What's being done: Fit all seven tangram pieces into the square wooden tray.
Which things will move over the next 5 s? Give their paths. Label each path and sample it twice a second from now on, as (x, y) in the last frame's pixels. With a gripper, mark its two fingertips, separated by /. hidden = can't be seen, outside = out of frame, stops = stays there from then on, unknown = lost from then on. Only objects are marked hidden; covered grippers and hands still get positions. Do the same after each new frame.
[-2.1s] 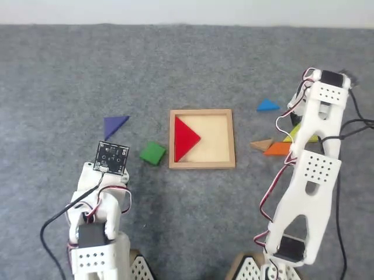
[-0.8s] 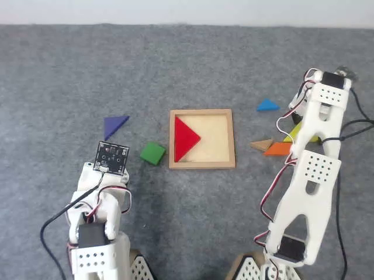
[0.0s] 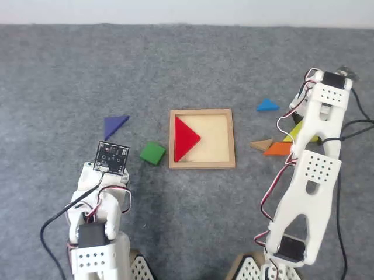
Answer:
yellow large triangle: (306, 133) (307, 133) (307, 133) (307, 133) (307, 133) (307, 133) (307, 132) (309, 125) (285, 123) (243, 127) (210, 132)
right gripper: (297, 124)/(320, 143) (300, 120)/(320, 140) (299, 122)/(320, 142) (298, 124)/(319, 144) (297, 124)/(319, 145) (297, 124)/(318, 144) (298, 124)/(318, 143) (301, 116)/(319, 136) (278, 114)/(295, 135) (237, 118)/(253, 139) (205, 123)/(220, 144)

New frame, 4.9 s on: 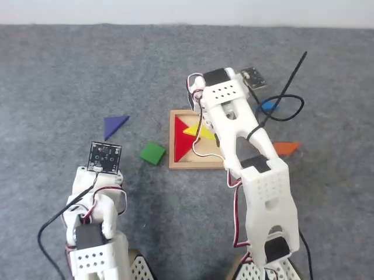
yellow large triangle: (209, 129) (212, 137) (213, 138) (209, 131) (202, 123) stops
right gripper: (204, 121)/(219, 143) (205, 123)/(224, 138) (204, 124)/(218, 128) (198, 131)/(206, 129) (195, 127)/(203, 124) (223, 132)/(231, 130) (251, 138)/(259, 137) (276, 148)/(283, 144) (280, 143)/(284, 136) (274, 139)/(281, 135) (267, 155)/(275, 153)

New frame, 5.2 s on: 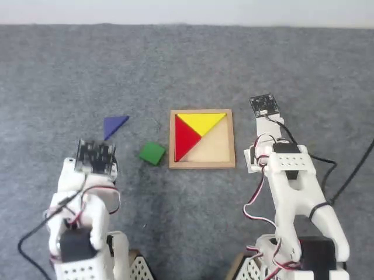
purple medium triangle: (113, 125) (113, 125) (113, 125) (113, 125) (113, 125) (113, 125) (110, 124) (101, 117) stops
left gripper: (95, 169)/(107, 171) (97, 133)/(113, 142) (106, 120)/(125, 134) (105, 118)/(123, 131) (104, 117)/(121, 130) (105, 118)/(121, 131) (103, 117)/(117, 130) (93, 110)/(104, 121) (88, 108)/(100, 120) (83, 105)/(95, 104) (89, 120)/(98, 116)

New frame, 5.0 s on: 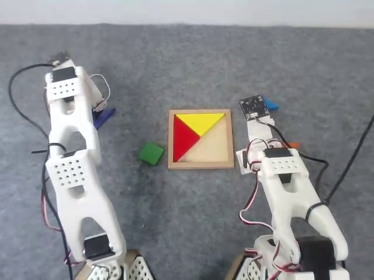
purple medium triangle: (100, 117) (100, 117) (103, 119) (115, 127) (115, 135) (120, 146) (122, 150) (122, 149) (122, 148) (122, 148) (124, 144)
left gripper: (89, 120)/(98, 116) (88, 116)/(96, 110) (90, 114)/(98, 108) (105, 120)/(115, 113) (109, 127)/(120, 123) (108, 143)/(121, 138) (107, 151)/(122, 142) (107, 150)/(131, 135) (109, 152)/(138, 134) (109, 152)/(137, 136) (112, 148)/(136, 135)
right gripper: (258, 164)/(266, 162) (257, 165)/(266, 163) (257, 165)/(265, 163) (257, 166)/(265, 164) (259, 165)/(268, 163) (259, 165)/(268, 163) (254, 168)/(262, 165) (250, 170)/(259, 168) (250, 171)/(258, 168) (248, 172)/(256, 169) (247, 172)/(255, 169)

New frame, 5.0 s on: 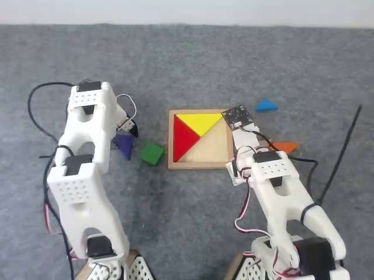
purple medium triangle: (124, 144) (124, 145) (124, 145) (123, 148) (131, 146) (165, 137) (201, 136) (212, 143) (213, 147) (216, 148) (219, 149)
left gripper: (112, 148)/(136, 135) (112, 149)/(137, 136) (113, 149)/(137, 137) (113, 151)/(137, 141) (122, 146)/(147, 141) (157, 133)/(181, 136) (194, 130)/(217, 140) (205, 137)/(226, 151) (206, 141)/(226, 156) (207, 142)/(228, 154) (209, 142)/(228, 149)
right gripper: (247, 172)/(255, 169) (247, 172)/(255, 169) (247, 172)/(255, 169) (247, 172)/(255, 169) (249, 171)/(257, 168) (261, 168)/(269, 167) (272, 167)/(281, 166) stops

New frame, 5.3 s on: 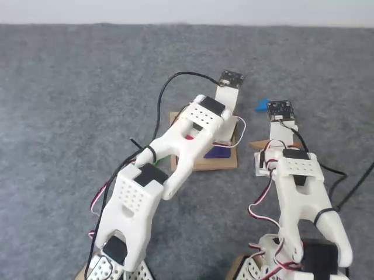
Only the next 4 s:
purple medium triangle: (221, 150) (223, 155) (225, 159) stops
left gripper: (210, 142)/(228, 146) (194, 145)/(211, 149) (175, 148)/(192, 153) (146, 155)/(164, 159) (140, 155)/(159, 159) (139, 153)/(158, 158) (136, 157)/(155, 163) (136, 162)/(157, 167) (136, 162)/(157, 167)
right gripper: (274, 166)/(282, 166) (274, 166)/(282, 165) (273, 165)/(281, 165) (268, 164)/(276, 163) (273, 162)/(281, 160) (280, 159)/(288, 157) (283, 146)/(290, 141) (274, 153)/(275, 137) (273, 157)/(273, 140)

